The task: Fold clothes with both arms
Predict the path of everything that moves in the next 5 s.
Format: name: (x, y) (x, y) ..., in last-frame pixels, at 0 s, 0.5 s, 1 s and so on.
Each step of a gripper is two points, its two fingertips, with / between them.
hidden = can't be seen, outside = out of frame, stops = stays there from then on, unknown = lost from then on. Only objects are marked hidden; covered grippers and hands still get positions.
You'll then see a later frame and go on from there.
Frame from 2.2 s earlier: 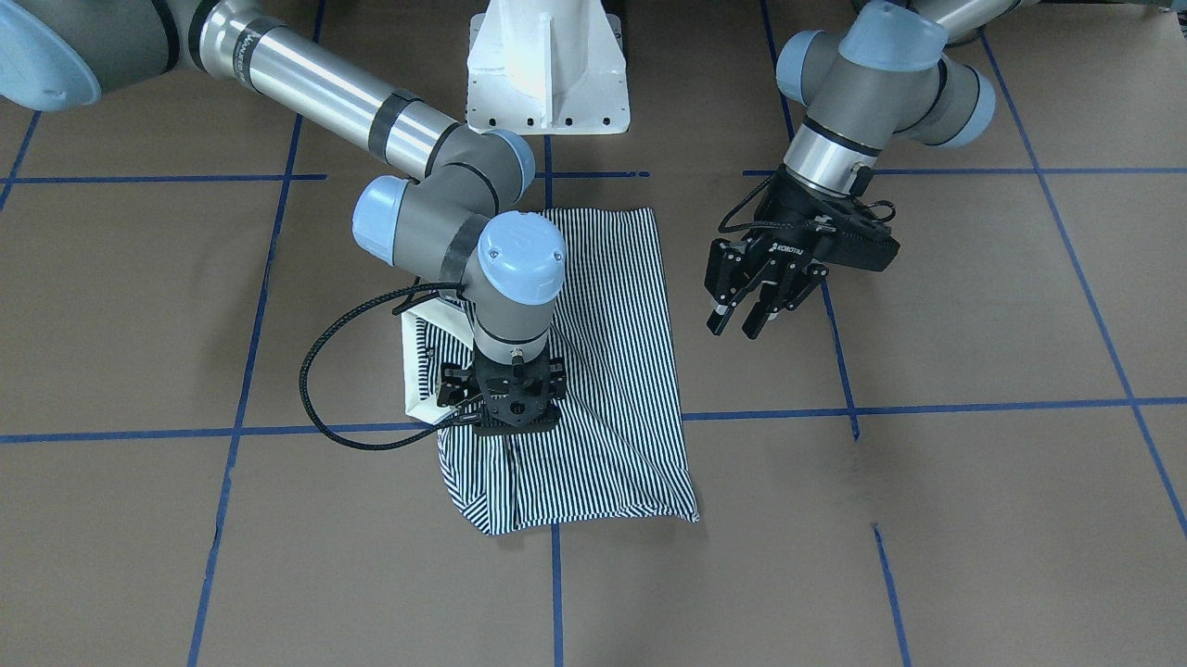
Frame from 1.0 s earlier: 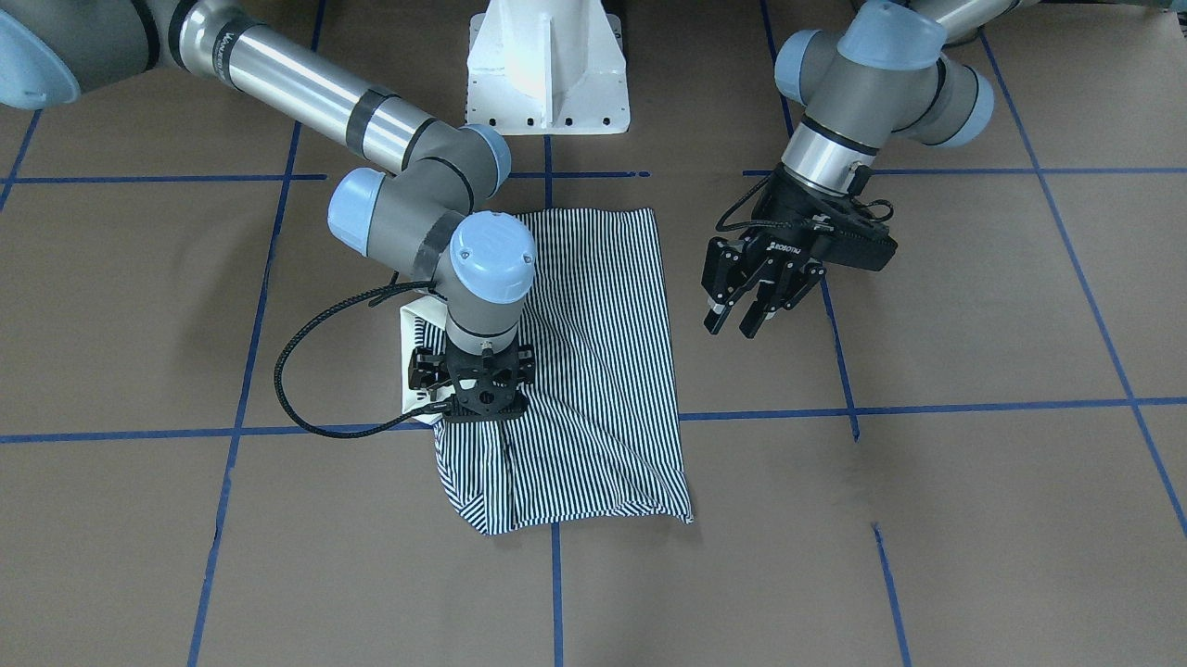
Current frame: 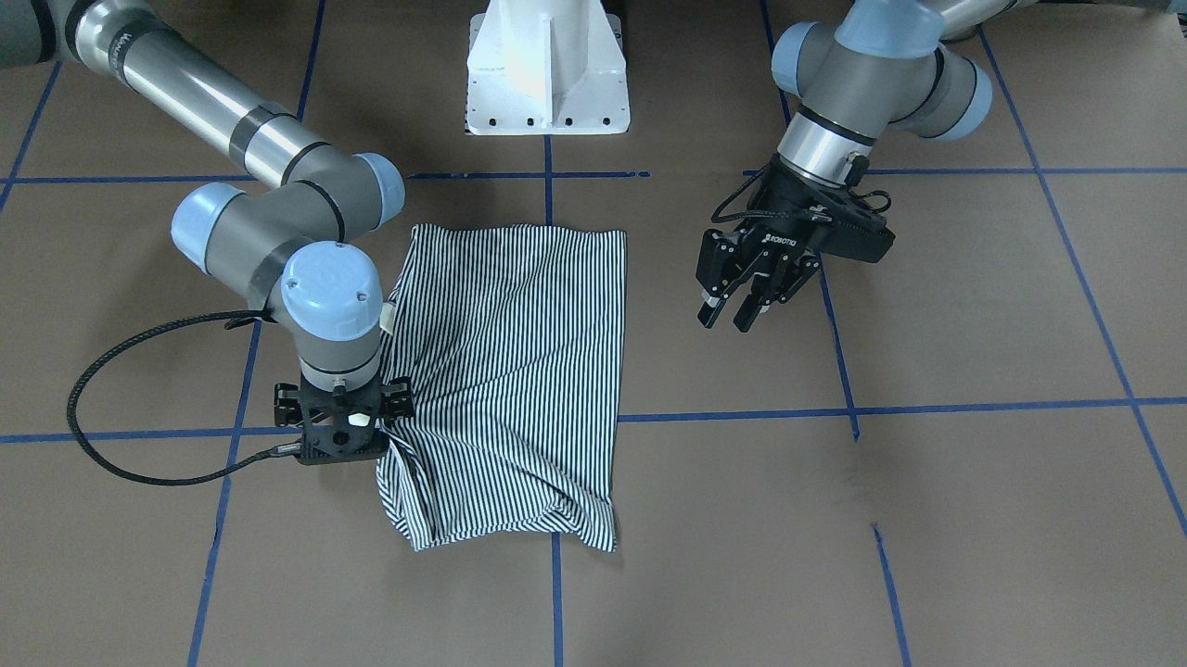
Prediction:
robot's left gripper: (737, 331)/(704, 327) (736, 325)/(703, 321) (732, 313)/(698, 308) (735, 310)/(701, 305) (735, 307)/(700, 301) (734, 294)/(698, 287) (730, 282)/(694, 274) (728, 285)/(693, 278) (731, 295)/(695, 290) stops
robot's right gripper: (390, 426)/(316, 432) (371, 444)/(292, 450) (357, 475)/(275, 477) (416, 493)/(338, 491) (409, 481)/(335, 482) (338, 500)/(259, 506) (356, 464)/(280, 458) (414, 356)/(358, 331) (432, 283)/(390, 253) (436, 260)/(397, 231) (429, 256)/(403, 236)

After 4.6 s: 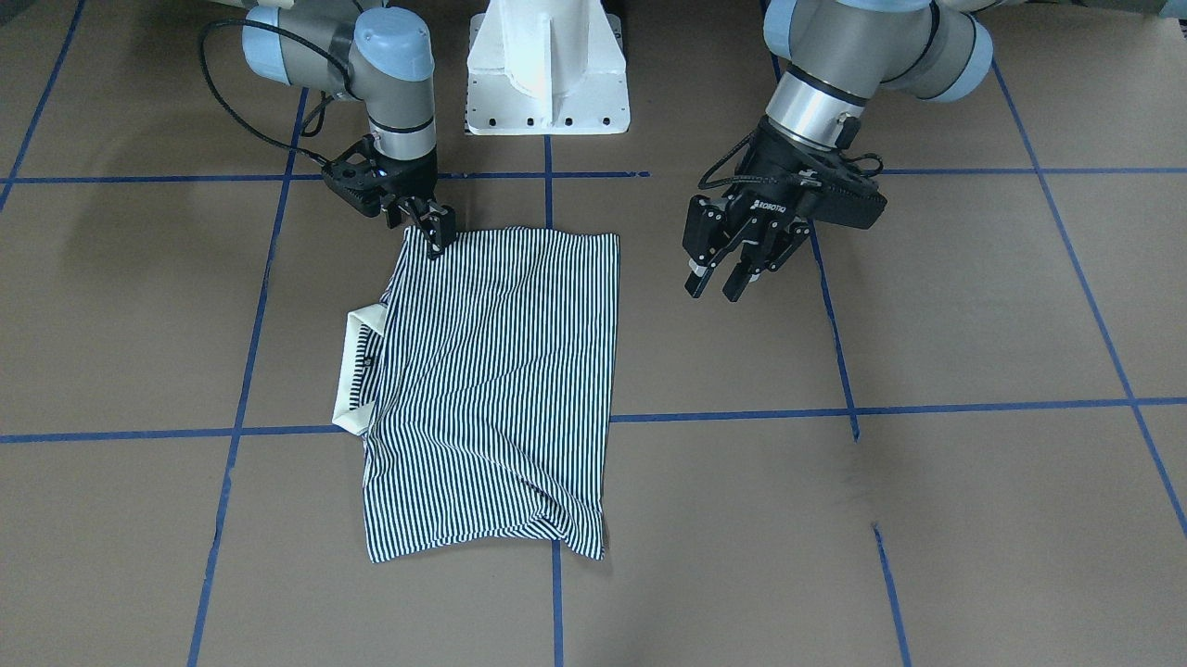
robot's left gripper: (727, 300)/(691, 296) (726, 300)/(690, 296) (725, 298)/(689, 293) (723, 298)/(688, 294) (671, 254)/(637, 256) (636, 228)/(603, 231) (625, 236)/(594, 240) (621, 239)/(595, 242) (615, 233)/(592, 236) (614, 230)/(591, 233) (600, 232)/(599, 232)
robot's right gripper: (435, 259)/(398, 230) (427, 255)/(405, 238) (423, 248)/(416, 243) (422, 241)/(420, 240) stops

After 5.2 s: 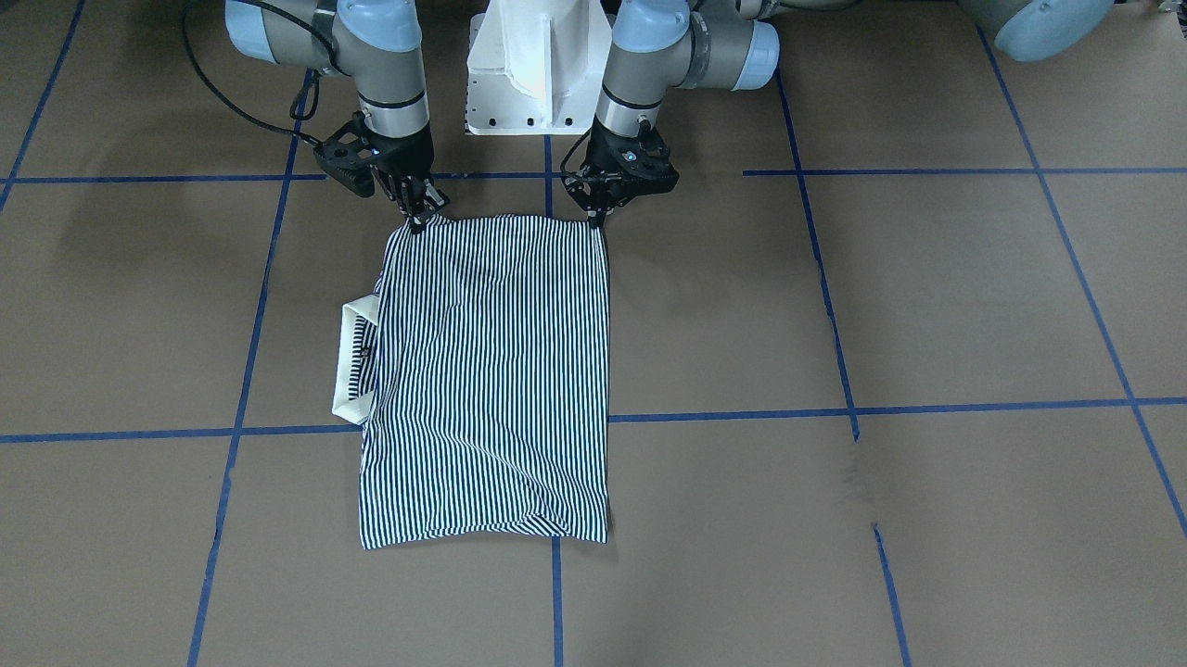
striped shirt with white collar: (484, 380) (487, 377) (490, 375) (493, 375) (493, 399) (493, 419) (493, 430) stops
robot's left gripper: (594, 229)/(593, 229) (580, 192)/(579, 192) (575, 156)/(575, 156) (610, 232)/(610, 232) (606, 346)/(605, 347) (640, 460)/(627, 462) (659, 477)/(619, 481) (583, 418)/(582, 418) (566, 428)/(566, 428) (577, 484)/(577, 484) (640, 563)/(640, 563)
robot's right gripper: (419, 233)/(417, 231) (416, 221)/(414, 219) (413, 210)/(411, 208) (407, 300)/(405, 298) (405, 428)/(403, 426) (416, 521)/(401, 505) (406, 571)/(352, 522) (374, 544)/(322, 498) (357, 528)/(306, 484) (339, 515)/(289, 472) (320, 500)/(272, 459)

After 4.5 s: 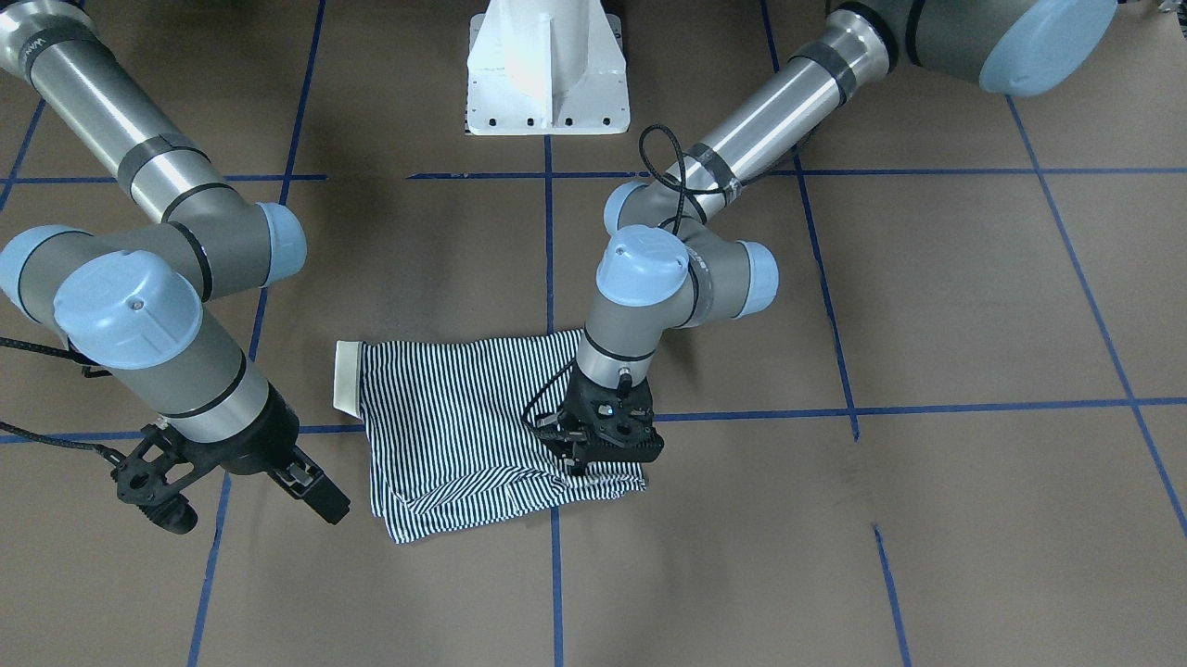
robot's left gripper: (574, 478)/(574, 478) (635, 558)/(634, 558) (761, 571)/(760, 571) (979, 502)/(978, 502) outside outside outside outside outside outside outside
robot's right gripper: (340, 516)/(290, 474) (321, 500)/(273, 459) (239, 507)/(185, 472) (17, 494)/outside outside outside outside outside outside outside outside

